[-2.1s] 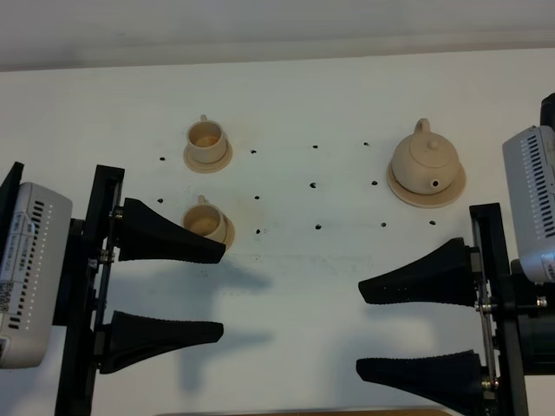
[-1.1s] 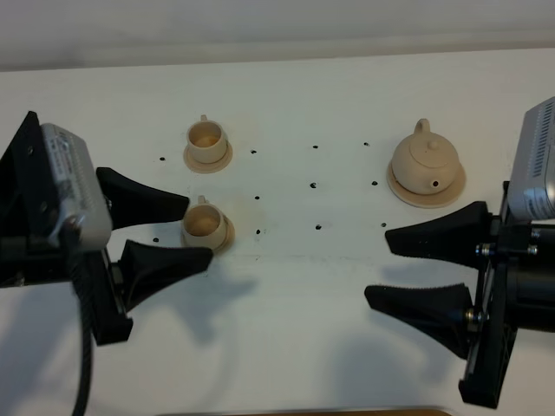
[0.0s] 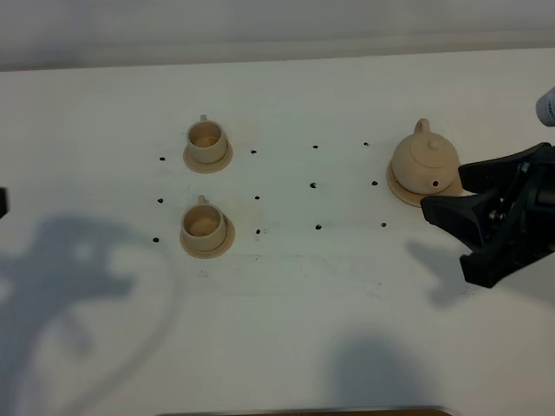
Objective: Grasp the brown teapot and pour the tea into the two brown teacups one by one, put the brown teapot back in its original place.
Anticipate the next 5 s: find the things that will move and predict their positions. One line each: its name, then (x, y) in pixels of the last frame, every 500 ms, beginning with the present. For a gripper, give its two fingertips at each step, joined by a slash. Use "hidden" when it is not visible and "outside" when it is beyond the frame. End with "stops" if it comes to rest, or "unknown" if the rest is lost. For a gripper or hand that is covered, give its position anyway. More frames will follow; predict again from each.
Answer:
right gripper: (460, 177)/(422, 208) (455, 141)/(417, 170) (459, 106)/(419, 132) (448, 90)/(412, 109) (439, 93)/(406, 113) (427, 106)/(397, 128) (422, 110)/(395, 133) (419, 107)/(392, 130) (409, 94)/(380, 106) (394, 75)/(364, 67) (407, 75)/(378, 63)

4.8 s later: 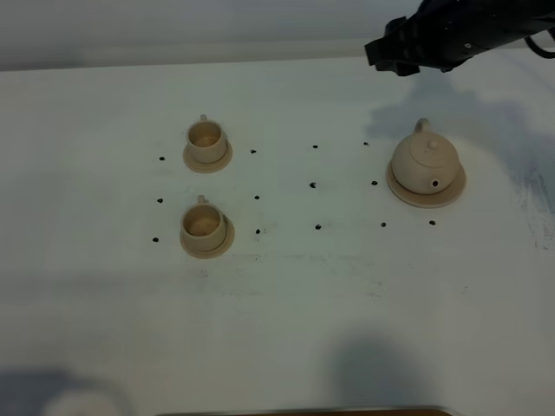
right gripper: (401, 75)/(373, 63) (418, 75)/(389, 63) (418, 77)/(389, 65) (414, 98)/(387, 89) (426, 110)/(400, 103) (429, 118)/(406, 113) (431, 122)/(411, 120) (433, 125)/(414, 126) (439, 123)/(420, 125) (446, 123)/(426, 125) (452, 123)/(432, 126)

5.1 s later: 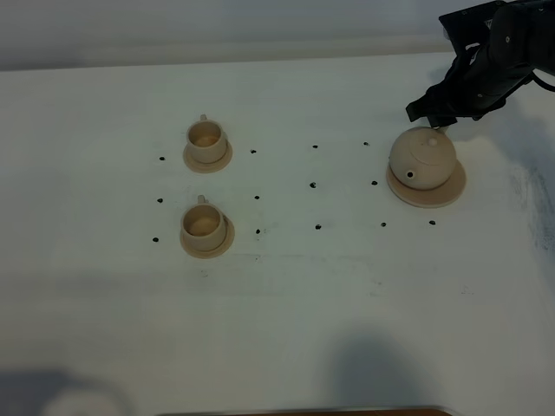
right gripper: (452, 123)/(432, 126) (452, 114)/(431, 117) (451, 113)/(429, 116) (459, 112)/(427, 117) (466, 115)/(429, 121) (472, 119)/(436, 125) (476, 122)/(440, 129) (481, 127)/(445, 133) (482, 130)/(446, 134) stops

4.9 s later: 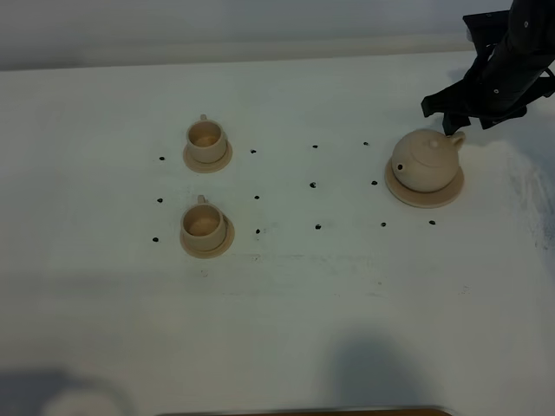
right gripper: (486, 128)/(448, 133) (490, 130)/(452, 136) (492, 120)/(454, 127) (501, 128)/(464, 136) (505, 137)/(467, 143) (503, 143)/(465, 148) (503, 142)/(466, 147) (514, 130)/(479, 137) (505, 142)/(485, 133) (500, 152)/(488, 146) (501, 148)/(478, 147)

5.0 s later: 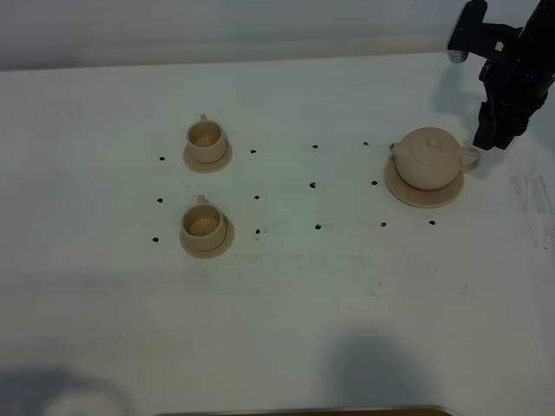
brown teapot: (431, 159) (431, 159) (431, 159) (431, 159) (431, 159) (431, 159) (431, 159) (431, 159) (431, 159) (428, 157) (420, 156)
right gripper: (501, 148)/(479, 146) (500, 150)/(476, 149) (488, 149)/(471, 159) (474, 141)/(468, 159) (467, 140)/(468, 162) (464, 140)/(468, 164) (462, 137)/(467, 162) (461, 143)/(466, 166) (461, 145)/(466, 166) (462, 148)/(464, 161) (454, 150)/(455, 161)

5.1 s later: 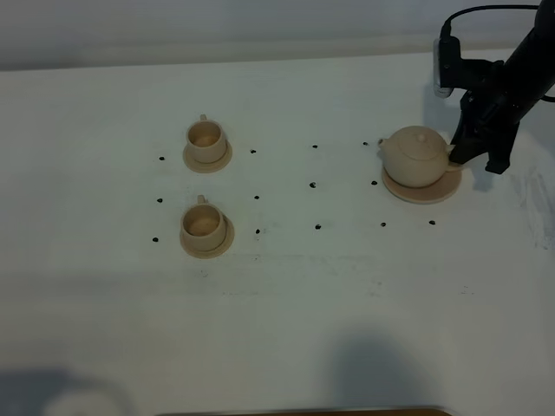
brown teapot: (418, 156) (416, 150) (409, 134) (387, 129) (362, 128) (339, 130) (316, 127) (292, 123) (280, 120) (273, 115) (258, 119)
right gripper: (453, 151)/(453, 161) (452, 144)/(452, 154) (444, 133)/(445, 143) (418, 134)/(420, 144) (394, 135)/(395, 144) (372, 134)/(373, 143) (349, 131)/(350, 140) (324, 126)/(325, 135) (311, 123)/(312, 132) (304, 118)/(305, 127) (290, 122)/(291, 131)

